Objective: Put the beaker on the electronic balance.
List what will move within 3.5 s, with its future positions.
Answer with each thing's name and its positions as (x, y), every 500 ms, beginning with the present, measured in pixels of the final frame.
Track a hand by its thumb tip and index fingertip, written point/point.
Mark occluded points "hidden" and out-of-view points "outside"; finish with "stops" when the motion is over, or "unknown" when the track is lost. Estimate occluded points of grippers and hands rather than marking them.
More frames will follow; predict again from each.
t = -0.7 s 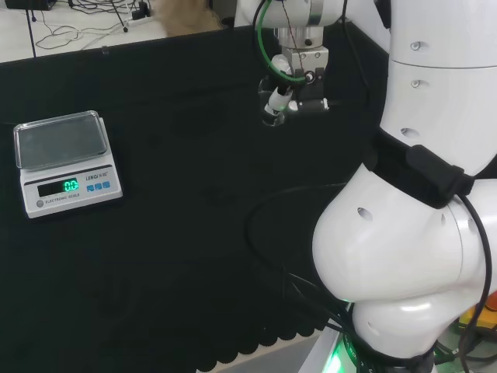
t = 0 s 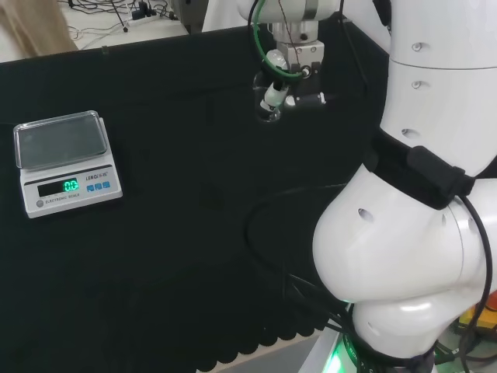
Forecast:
clear glass beaker: (268, 104) (222, 103) (176, 102) (129, 106) (92, 119) (76, 128) (71, 128) (66, 128)
robot hand: (264, 113)/(260, 83) (219, 112)/(213, 82) (173, 112)/(166, 80) (127, 117)/(117, 85) (89, 129)/(78, 97) (71, 136)/(59, 101) (61, 137)/(51, 94) (52, 137)/(43, 87)

